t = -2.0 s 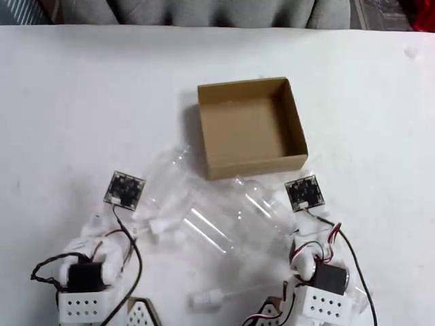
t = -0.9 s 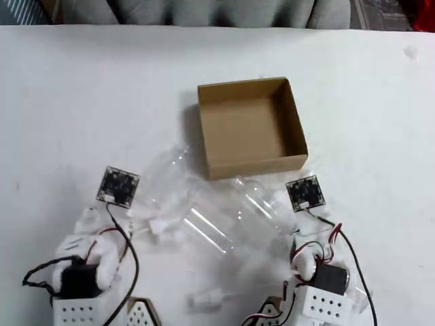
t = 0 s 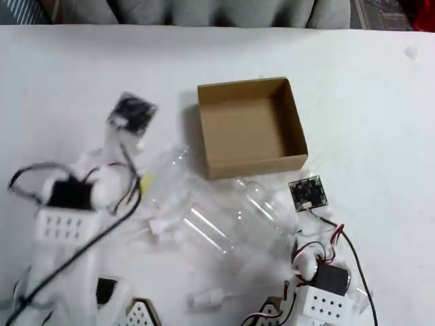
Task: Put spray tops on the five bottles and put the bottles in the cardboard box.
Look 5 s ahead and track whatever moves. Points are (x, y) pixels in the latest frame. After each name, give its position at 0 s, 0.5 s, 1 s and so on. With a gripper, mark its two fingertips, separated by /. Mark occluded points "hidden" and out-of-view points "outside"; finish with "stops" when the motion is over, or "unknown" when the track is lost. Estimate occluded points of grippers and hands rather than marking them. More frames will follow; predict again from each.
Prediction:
clear plastic bottle: (162, 179) (162, 179) (155, 179) (150, 177) (144, 173) (136, 169) (129, 166) (127, 172) (123, 176) (120, 177) (120, 172)
left gripper: (138, 173)/(152, 175) (158, 158)/(189, 168) (151, 157)/(182, 169) (147, 156)/(175, 169) (141, 153)/(166, 163) (132, 149)/(156, 153) (124, 145)/(148, 147) (122, 147)/(151, 151) (118, 149)/(156, 159) (114, 151)/(148, 164) (115, 151)/(140, 160)
right gripper: (296, 216)/(303, 214) (296, 216)/(303, 214) (296, 216)/(303, 214) (296, 216)/(303, 214) (294, 215)/(301, 213) (290, 213)/(298, 211) (221, 228)/(226, 221) (211, 228)/(217, 221) (208, 227)/(214, 220) (206, 230)/(213, 219) (197, 240)/(204, 222)

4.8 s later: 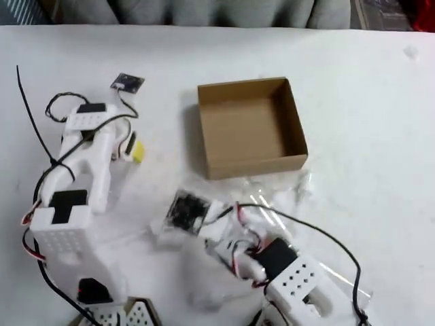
clear plastic bottle: (120, 173) (119, 171) (117, 169) (116, 168) (115, 166) (114, 162) (114, 148) (138, 141) (158, 139) (153, 150) (150, 155)
white spray top: (170, 238) hidden hidden hidden hidden hidden (256, 166) (257, 142) (262, 90) (209, 31) (168, 35)
clear plastic bottle: (213, 235) hidden hidden hidden hidden (219, 244) stops
white spray top: (161, 225) (160, 221) (158, 216) stops
left gripper: (116, 151)/(141, 161) (114, 150)/(139, 158) (112, 149)/(137, 154) (111, 148)/(136, 152) (110, 146)/(135, 150) (108, 141)/(133, 144) (103, 125)/(130, 124) (125, 122)/(155, 123) (147, 118)/(181, 124) (144, 123)/(181, 129) (141, 127)/(177, 134)
right gripper: (201, 238)/(210, 221) (190, 244)/(196, 224) (179, 251)/(181, 228) (170, 249)/(171, 230) (180, 215)/(186, 201) (202, 173)/(216, 161) (229, 166)/(250, 160) (241, 138)/(264, 138) (245, 79)/(274, 84) (187, 25)/(226, 22) (144, 31)/(184, 25)

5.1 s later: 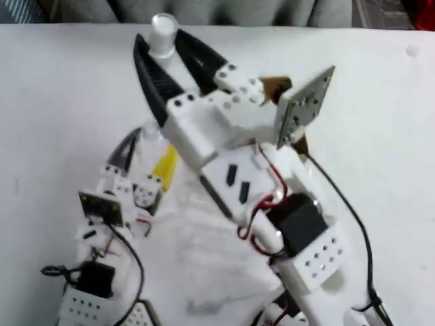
white spray top: (162, 39) (161, 45) (159, 61) (156, 83) (151, 104) (148, 115) (150, 117) stops
cardboard box: (251, 127) (251, 127) (251, 127) (251, 127) (251, 127) (251, 127) (251, 127) (251, 127) (251, 127) (250, 127) (241, 127)
right gripper: (139, 34)/(178, 29) (139, 39)/(177, 36) (138, 56)/(172, 51) (136, 79)/(166, 73) (133, 100)/(159, 93) (131, 111)/(156, 102) (140, 109)/(170, 95) (175, 109)/(210, 93) (238, 126)/(268, 117) (287, 139)/(312, 137) (279, 139)/(298, 137)

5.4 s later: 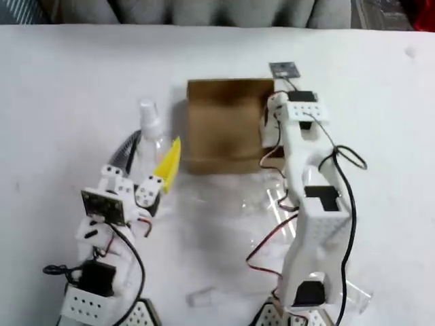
clear plastic bottle: (152, 157) (147, 156) (143, 156) (139, 156) (135, 146) (131, 136) (137, 140) (146, 149) (154, 156) (151, 141) (151, 111)
white spray top: (150, 119) (143, 117) (137, 116) (130, 114) (121, 105) (113, 97) (118, 104) (128, 115) (135, 125) (128, 111) (125, 78)
cardboard box: (234, 126) (230, 126) (225, 126) (221, 126) stops
left gripper: (141, 130)/(179, 137) (135, 129)/(174, 134) (130, 129)/(168, 132) (124, 129)/(163, 130) (118, 126)/(155, 123) (113, 123)/(147, 116) (118, 126)/(154, 121) (124, 131)/(165, 128) (129, 136)/(174, 135) (124, 121)/(171, 119) (122, 89)/(170, 87)
right gripper: (273, 139)/(287, 137) (259, 140)/(271, 137) (244, 141)/(256, 137) (229, 143)/(241, 137) (192, 174)/(200, 168) (154, 206)/(160, 200) (151, 206)/(156, 198) (156, 198)/(161, 189) (161, 191)/(166, 181) (210, 166)/(216, 158) (265, 137)/(272, 135)

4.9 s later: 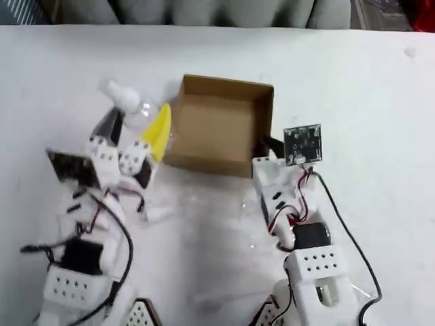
clear plastic bottle: (148, 126) (168, 81) (182, 71) (188, 75) (191, 83) (191, 90) (190, 93) stops
white spray top: (122, 95) (146, 43) (167, 32) (178, 38) (186, 48) (187, 58) (186, 63) stops
left gripper: (118, 105)/(167, 103) (144, 57)/(185, 57) (164, 47)/(198, 48) (174, 53)/(206, 54) (178, 59)/(208, 63) (179, 66)/(208, 70) (179, 69)/(208, 73) (178, 69)/(208, 74) (177, 71)/(209, 76) (177, 71)/(214, 79) (173, 79)/(214, 87)
right gripper: (258, 141)/(265, 136) (292, 136)/(300, 136) (313, 138)/(322, 139) (319, 140)/(328, 142) stops

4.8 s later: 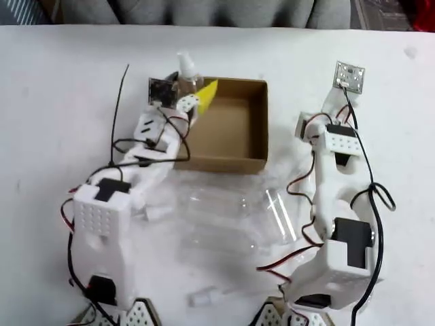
left gripper: (177, 72)/(217, 80) (167, 91)/(210, 98) (156, 109)/(202, 117) (138, 142)/(179, 149) (169, 184)/(177, 206) (192, 192)/(192, 218) (208, 189)/(208, 216) (225, 187)/(225, 215) (229, 187)/(231, 218) (230, 186)/(232, 216) (231, 185)/(233, 209)
right gripper: (318, 141)/(327, 142) (316, 141)/(325, 142) (313, 141)/(322, 142) (315, 145)/(324, 146) (350, 169)/(358, 172) (358, 175)/(366, 179) stops

